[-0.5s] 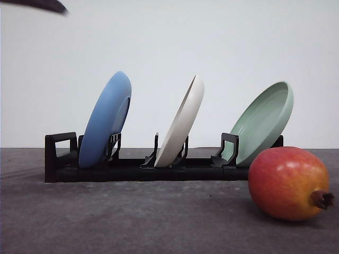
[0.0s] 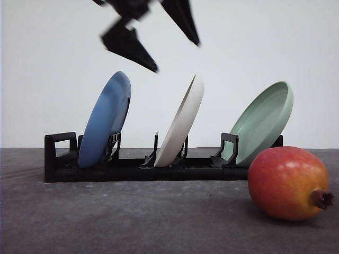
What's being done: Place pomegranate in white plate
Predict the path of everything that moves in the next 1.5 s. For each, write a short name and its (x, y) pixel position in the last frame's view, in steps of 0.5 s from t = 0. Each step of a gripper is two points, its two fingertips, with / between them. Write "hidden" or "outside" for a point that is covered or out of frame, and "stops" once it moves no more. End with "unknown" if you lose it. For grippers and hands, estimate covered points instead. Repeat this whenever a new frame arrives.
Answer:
white plate: (180, 122) (180, 122) (179, 118) (178, 113)
robot's left gripper: (169, 68)/(197, 49) (200, 104)/(219, 97) (206, 103)/(206, 103) (208, 29)/(208, 29)

